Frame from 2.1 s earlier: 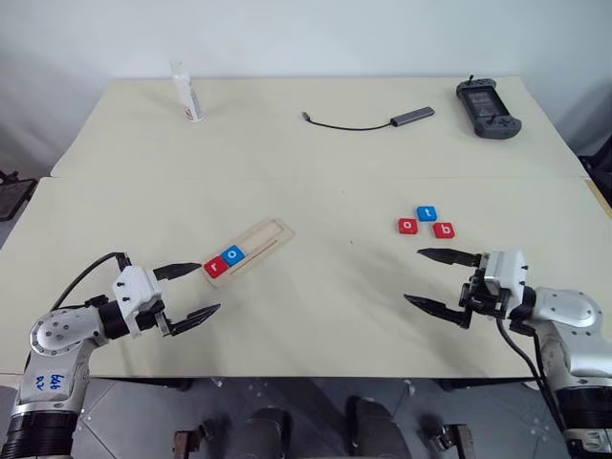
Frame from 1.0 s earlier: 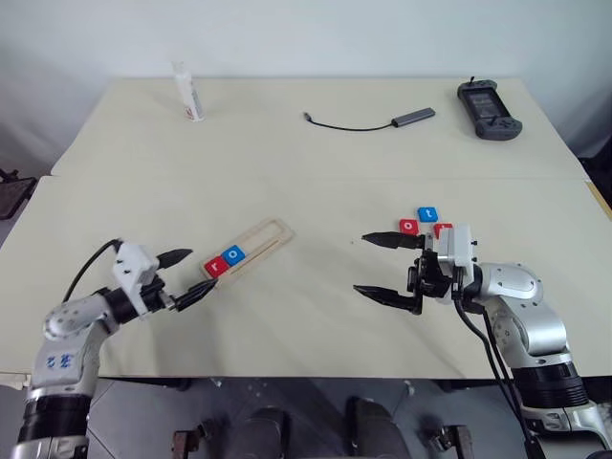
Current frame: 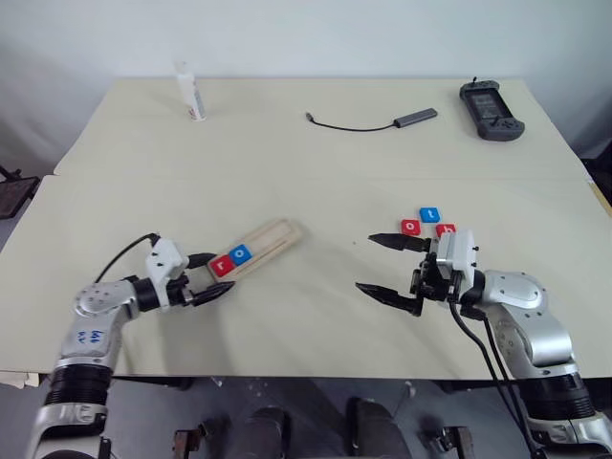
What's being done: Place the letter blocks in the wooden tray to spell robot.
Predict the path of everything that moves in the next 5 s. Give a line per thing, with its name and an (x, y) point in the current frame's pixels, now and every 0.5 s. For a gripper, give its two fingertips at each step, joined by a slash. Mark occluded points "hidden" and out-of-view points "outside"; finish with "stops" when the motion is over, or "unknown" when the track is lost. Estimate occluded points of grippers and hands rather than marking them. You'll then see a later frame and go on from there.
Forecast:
wooden tray: (253, 251) (341, 272) (354, 276) stops
red letter r block: (222, 266) (303, 271) (315, 271) stops
blue letter o block: (240, 254) (323, 269) (335, 271) stops
red letter b block: (446, 231) (450, 233) (447, 232) (445, 231) (444, 230) (443, 229) (442, 227) (452, 231) (450, 255) (441, 276) (441, 275)
left gripper: (217, 255)/(236, 282) (304, 256)/(309, 292) (309, 256)/(311, 295) (266, 262)/(275, 301) (229, 264)/(247, 303) (232, 261)/(253, 299) (251, 263)/(270, 305) (268, 262)/(283, 307) (279, 260)/(291, 306) (288, 259)/(297, 305) (286, 264)/(296, 312)
right gripper: (368, 237)/(355, 283) (445, 260)/(424, 305) (483, 278)/(449, 315) (488, 252)/(450, 280) (457, 195)/(423, 218) (457, 204)/(420, 225) (455, 224)/(431, 231) (463, 230)/(445, 238) (472, 243)/(446, 258) (477, 252)/(443, 277) (444, 251)/(436, 282)

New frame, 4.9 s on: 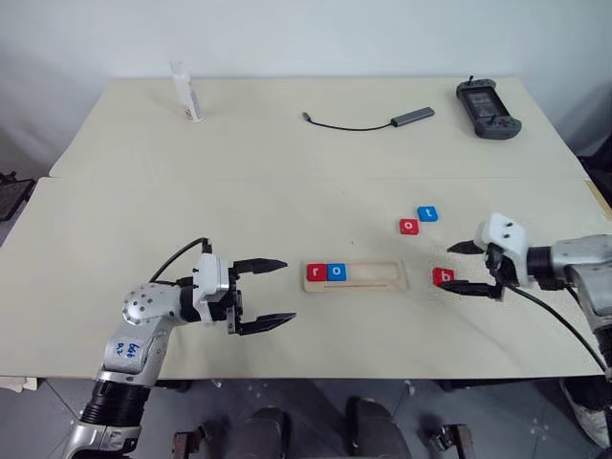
red letter b block: (443, 277) (435, 267) (362, 264) (360, 270) (355, 272) (351, 272) (360, 273) (349, 271) stops
blue letter t block: (427, 213) (424, 212) (431, 214) hidden (425, 211) (427, 213) (440, 217) (425, 213) stops
left gripper: (288, 265)/(296, 314) (279, 258)/(293, 306) (276, 259)/(292, 306) (277, 259)/(293, 307) (279, 257)/(295, 305) (277, 259)/(293, 307) (276, 261)/(291, 307) (271, 253)/(284, 296) (269, 252)/(283, 295) (269, 255)/(285, 298) (271, 256)/(287, 299)
right gripper: (447, 250)/(438, 284) (431, 257)/(427, 275) (358, 252)/(356, 273) (367, 247)/(365, 277) (377, 265)/(376, 273) (361, 266)/(361, 271) (421, 260)/(413, 277) (509, 288)/(473, 310) (477, 231)/(440, 249) (462, 204)/(425, 223) (429, 220)/(394, 229)

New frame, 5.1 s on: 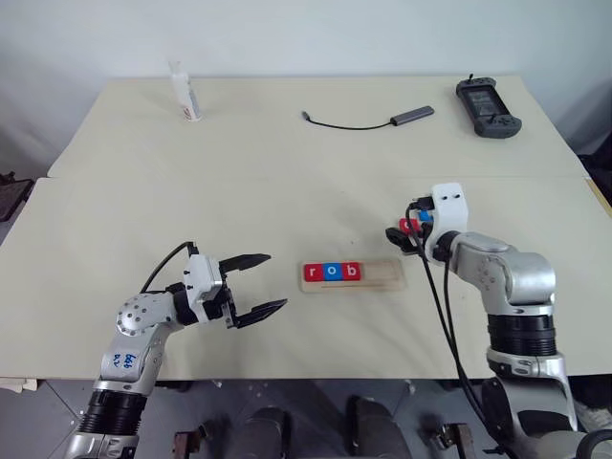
red letter o block: (408, 226) (426, 243) (449, 264) (442, 283) (441, 282) (421, 279) (396, 275) (370, 271) (379, 273) (369, 270) (369, 270)
left gripper: (272, 256)/(288, 299) (278, 256)/(293, 300) (286, 257)/(299, 301) (291, 257)/(301, 301) (287, 267)/(296, 314) (283, 268)/(295, 314) (280, 268)/(294, 313) (277, 268)/(293, 312) (276, 266)/(291, 311) (276, 253)/(292, 295) (279, 247)/(295, 290)
right gripper: (421, 225)/(386, 230) (437, 241)/(409, 245) (461, 263)/(439, 267) (468, 251)/(435, 273) (447, 258)/(440, 296) (420, 259)/(417, 295) (393, 254)/(392, 291) (367, 250)/(367, 287) (448, 250)/(426, 282) (521, 258)/(476, 277) (478, 215)/(441, 234)

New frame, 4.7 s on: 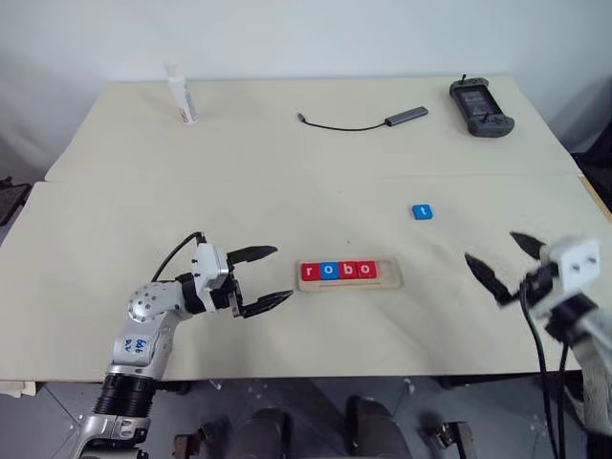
blue letter t block: (422, 211) (427, 213) (425, 213) (428, 229) (435, 257) (440, 274) (438, 276) (400, 267) (391, 269) stops
left gripper: (278, 249)/(294, 292) (280, 247)/(296, 290) (280, 249)/(297, 292) (283, 251)/(298, 295) (287, 254)/(299, 298) (287, 259)/(298, 304) (282, 262)/(294, 308) (282, 262)/(294, 308) (283, 260)/(297, 306) stops
right gripper: (510, 232)/(465, 252) (457, 204)/(425, 222) (441, 208)/(418, 220) (438, 223)/(417, 238) (445, 244)/(419, 269) (441, 254)/(427, 291) (432, 264)/(430, 287) (394, 257)/(394, 278) (384, 258)/(384, 278) (386, 258)/(387, 280) (404, 253)/(404, 273)

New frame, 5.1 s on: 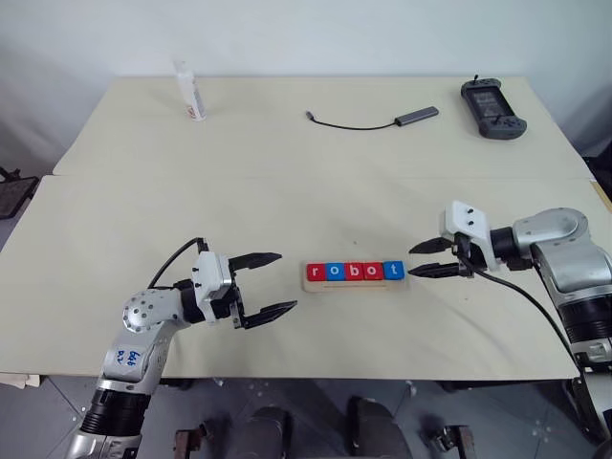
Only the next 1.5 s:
left gripper: (282, 255)/(297, 301) (282, 255)/(297, 301) (256, 257)/(271, 300) (230, 257)/(246, 296)
right gripper: (408, 251)/(407, 272) (398, 261)/(397, 271) (430, 258)/(419, 287) (455, 252)/(437, 295)

